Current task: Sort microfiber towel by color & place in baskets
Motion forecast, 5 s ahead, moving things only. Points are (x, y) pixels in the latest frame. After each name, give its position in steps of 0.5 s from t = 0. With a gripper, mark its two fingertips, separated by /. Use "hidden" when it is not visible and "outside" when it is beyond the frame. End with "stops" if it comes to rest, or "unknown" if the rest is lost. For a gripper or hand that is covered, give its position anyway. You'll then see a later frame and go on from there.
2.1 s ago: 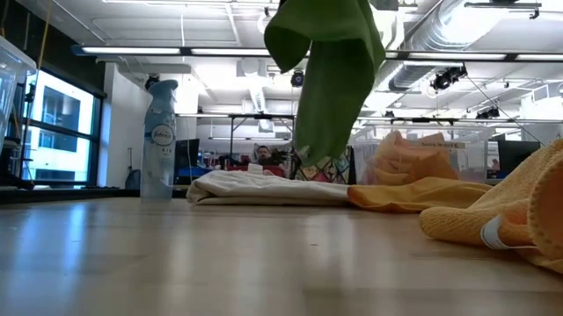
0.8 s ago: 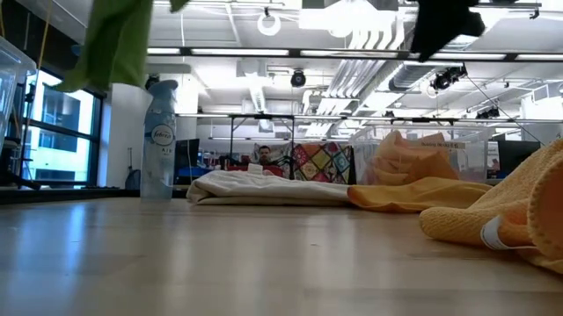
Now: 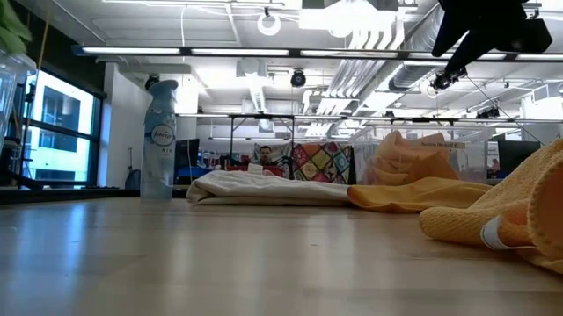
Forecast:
robot's right gripper: (435, 59)/(447, 73) (424, 52)/(436, 66) (422, 51)/(434, 65) (419, 51)/(431, 65) (419, 51)/(431, 65) (419, 51)/(431, 65) (421, 53)/(433, 67) stops

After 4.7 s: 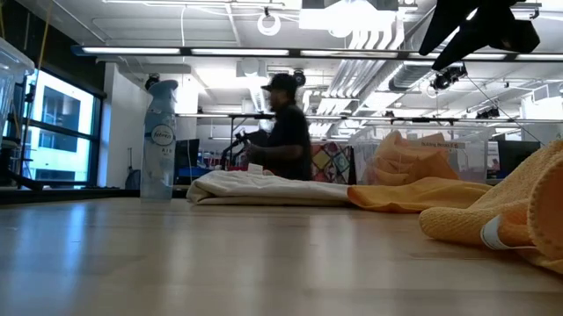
robot's left gripper: outside outside outside outside outside (150, 14)/outside (184, 66)/(192, 51) (190, 72)/(198, 59) (193, 75)/(202, 63) (196, 73)/(206, 60) (196, 73)/(206, 60)
robot's right gripper: (422, 57)/(434, 70) (421, 57)/(433, 69) (421, 57)/(433, 69) (421, 57)/(433, 69) (422, 57)/(433, 69) (424, 100)/(433, 106) (429, 152)/(436, 150) (466, 183)/(474, 183) (493, 134)/(496, 139) outside outside

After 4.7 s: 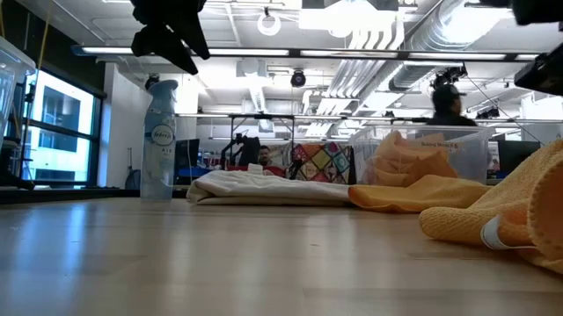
orange towel with white tag: (515, 211) (517, 205) (519, 200) (517, 140) (427, 77) (433, 70) (425, 99) (418, 127) (411, 148) (407, 155) (412, 149)
robot's left gripper: (196, 73)/(206, 60) (196, 72)/(206, 59) (196, 73)/(206, 59) (198, 75)/(208, 64) (213, 80)/(220, 72) (211, 89)/(217, 83) (220, 85)/(225, 80) stops
robot's right gripper: outside outside outside (514, 28)/(514, 28) outside outside (402, 34)/(402, 34) (414, 98)/(414, 98) (413, 157)/(413, 157) (405, 186)/(405, 186) (405, 152)/(415, 152)

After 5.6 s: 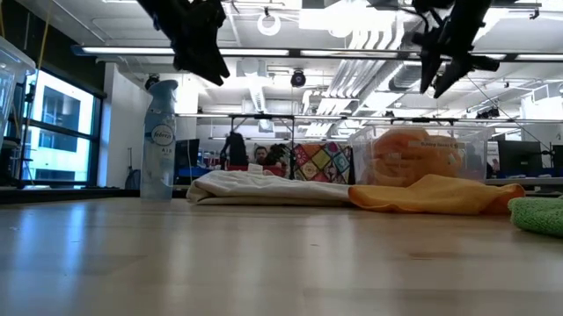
green microfiber towel: (540, 216) (540, 216) (540, 216) (540, 216) (541, 217) (495, 201) (354, 125) (313, 100) (305, 88) (294, 88) (246, 91)
robot's left gripper: (222, 83)/(227, 76) (232, 67)/(237, 59) (232, 56)/(237, 43) (229, 48)/(235, 31) (229, 48)/(236, 31) (229, 48)/(236, 32) (258, 12)/outside outside (297, 5)/outside (305, 1)/outside (287, 7)/(287, 7)
robot's right gripper: (423, 95)/(435, 99) (437, 75)/(448, 81) (466, 88)/(475, 90) (551, 163)/outside outside (467, 187)/(469, 188) (339, 30)/(339, 30) outside outside outside (346, 29)/(348, 34)

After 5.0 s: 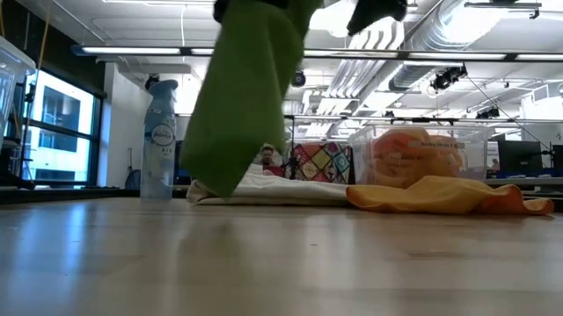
green microfiber towel: (246, 91) (104, 33) (28, 26) hidden hidden hidden hidden hidden hidden hidden hidden
robot's left gripper: (287, 7)/(287, 7) outside outside outside outside outside outside outside outside outside outside
robot's right gripper: (346, 29)/(348, 34) (368, 49)/(372, 53) (367, 49)/(371, 53) (365, 49)/(369, 52) (358, 44)/(362, 48) stops

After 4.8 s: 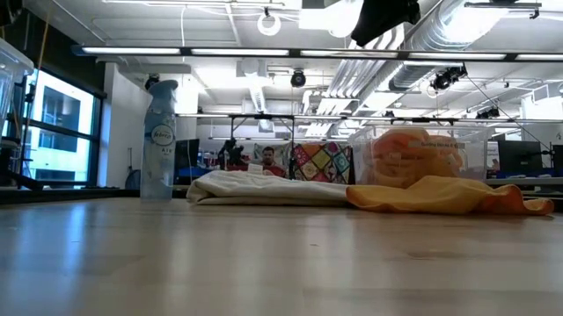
orange microfiber towel: (442, 197) (442, 197) (442, 197) (442, 197) (442, 197) (442, 197) (442, 197) (442, 198) (428, 182) (419, 124) (419, 107)
robot's left gripper: outside outside outside (165, 10)/outside (218, 36)/(222, 26) (220, 48)/(224, 40) (224, 59)/(226, 52) (224, 61)/(225, 54) (224, 61)/(225, 55) stops
robot's right gripper: (355, 41)/(360, 46) (355, 42)/(360, 46) (355, 41)/(360, 46) (356, 42)/(363, 49) (421, 109)/(429, 109) (447, 160)/(460, 161) (432, 165)/(453, 167) (416, 201)/(449, 201) (410, 165)/(413, 165) (384, 37)/(385, 37) (405, 69)/(405, 69)

